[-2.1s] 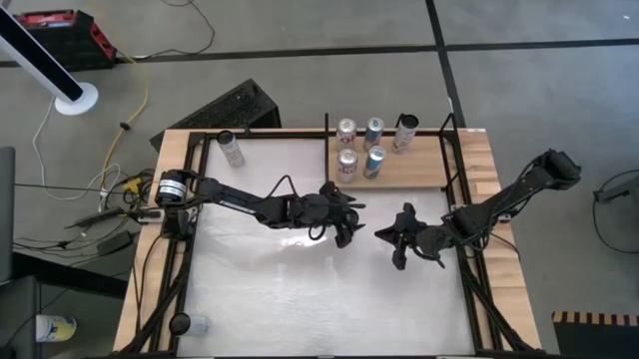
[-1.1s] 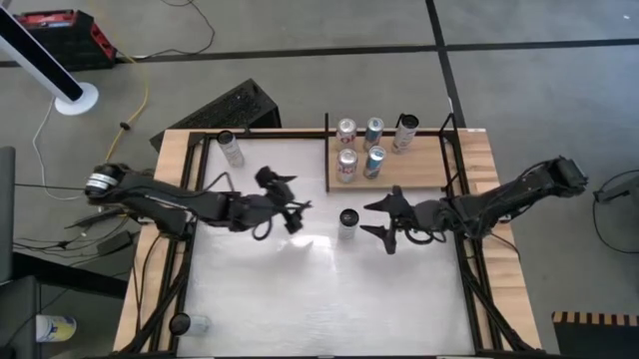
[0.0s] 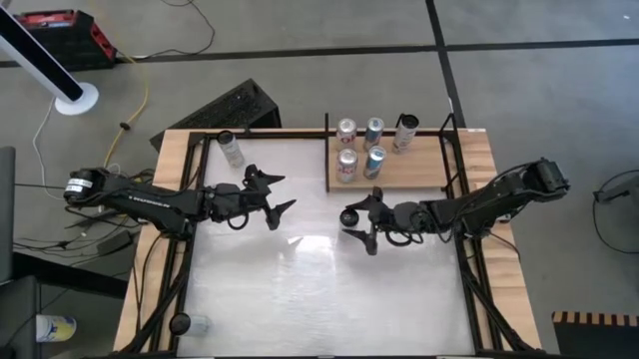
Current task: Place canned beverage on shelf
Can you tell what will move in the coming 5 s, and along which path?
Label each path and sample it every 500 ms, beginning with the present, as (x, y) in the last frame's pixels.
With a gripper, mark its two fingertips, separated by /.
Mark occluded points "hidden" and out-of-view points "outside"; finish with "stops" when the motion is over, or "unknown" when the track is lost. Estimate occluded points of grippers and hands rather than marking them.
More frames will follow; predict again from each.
silver can with black lid: (347, 223) (347, 223) (347, 223) (352, 226) (358, 228) (372, 222) (402, 185) (404, 172) (404, 165) (405, 160) (405, 160)
robot's right gripper: (342, 230)/(346, 207) (338, 230)/(342, 207) (343, 228)/(347, 205) (340, 230)/(345, 208) (341, 227)/(345, 210) (366, 224)/(370, 207) (399, 177)/(410, 164) (399, 161)/(410, 149) (400, 156)/(410, 145) stops

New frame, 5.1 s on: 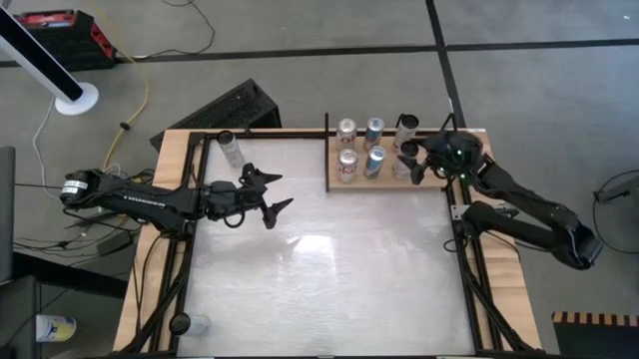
silver can with black lid: (231, 149) (231, 149) (231, 149) (231, 149) (231, 149) (231, 149) (231, 149) (240, 158) (275, 194) (310, 230) (322, 242)
robot's left gripper: (283, 176)/(293, 198) (274, 156)/(288, 172) (223, 119)/(244, 128) (220, 126)/(241, 135) (220, 133)/(239, 143) (220, 134)/(239, 144) (221, 137)/(236, 145) (226, 142)/(239, 150) (258, 153)/(268, 165) (300, 209)/(304, 225) (334, 228)/(334, 247)
robot's right gripper: (397, 155)/(410, 139) (399, 163)/(405, 142) (396, 200)/(392, 174) (391, 214)/(385, 189) (392, 224)/(385, 199) (388, 242)/(381, 216) (386, 251)/(379, 225) (385, 252)/(379, 226) (385, 252)/(379, 227) (386, 271)/(380, 245) (386, 288)/(379, 262)

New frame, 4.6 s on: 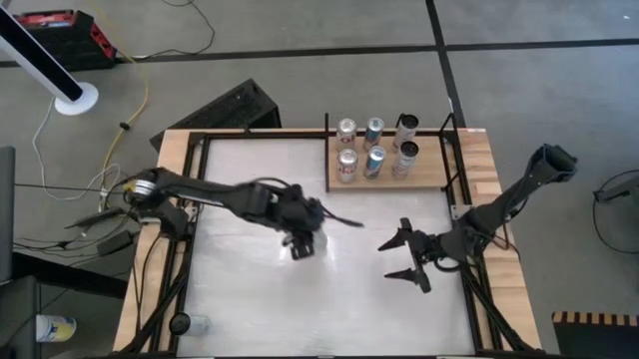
robot's left gripper: (310, 216)/(313, 233) (334, 228)/(334, 246) (333, 230)/(332, 251) (334, 230)/(332, 251) (333, 229)/(331, 250) (312, 207)/(310, 229) (299, 202)/(302, 223) (309, 215)/(312, 231) (319, 226)/(319, 226) (321, 233)/(321, 233) (316, 237)/(316, 237)
robot's right gripper: (385, 275)/(379, 250) (386, 289)/(379, 263) (384, 286)/(378, 260) (384, 286)/(378, 260) (384, 286)/(378, 259) (367, 265)/(364, 239) (339, 275)/(338, 249) (335, 278)/(335, 266) (330, 267)/(330, 267) (329, 259)/(329, 259) (331, 256)/(331, 256)

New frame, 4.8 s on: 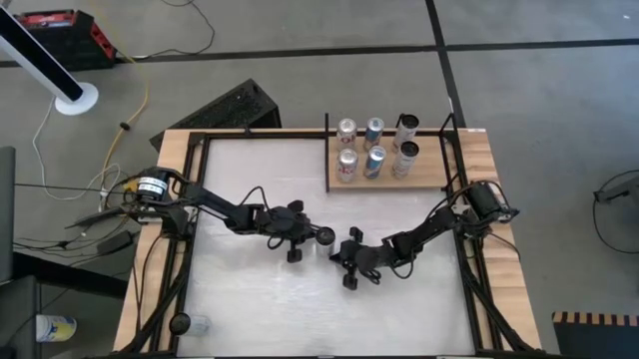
robot's left gripper: (318, 235)/(318, 235) (316, 237)/(316, 237) (319, 233)/(319, 233) (319, 237)/(319, 237) (318, 239)/(318, 239) (318, 238)/(318, 238) (320, 238)/(320, 238) (319, 246)/(319, 246) (311, 243)/(311, 243) (295, 218)/(295, 218) (274, 210)/(274, 210)
robot's right gripper: (329, 258)/(329, 257) (337, 250)/(337, 249) (330, 266)/(330, 265) (331, 255)/(331, 254) (338, 246)/(339, 246) (331, 265)/(331, 265) (327, 259)/(327, 258) (339, 242)/(339, 242) (354, 241)/(354, 240) (343, 238)/(344, 225) (322, 248)/(323, 221)

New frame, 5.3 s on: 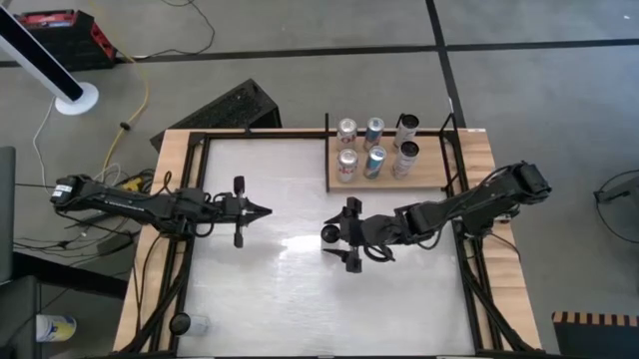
silver can with black lid: (330, 239) (330, 239) (330, 239) (330, 239) (330, 239) (378, 222) (423, 187) (440, 171) (436, 170) (433, 163) (432, 162)
robot's right gripper: (323, 249)/(325, 223) (327, 240)/(331, 216) (324, 246)/(328, 222) (324, 244)/(328, 221) (324, 242)/(328, 223) (373, 225)/(375, 205) (429, 182)/(435, 163) (436, 171)/(446, 153) (432, 170)/(443, 155) (428, 160)/(439, 146) (429, 153)/(440, 140)

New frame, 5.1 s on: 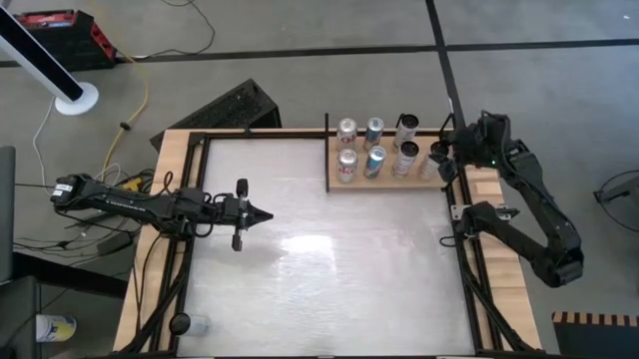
robot's right gripper: (429, 154)/(439, 141) (428, 155)/(438, 142) (427, 155)/(439, 142) (428, 153)/(439, 139) (430, 164)/(438, 150) (428, 183)/(429, 183) (430, 182)/(430, 182) (420, 181)/(420, 181) (424, 177)/(424, 177) (429, 172)/(430, 172) (429, 163)/(430, 163)

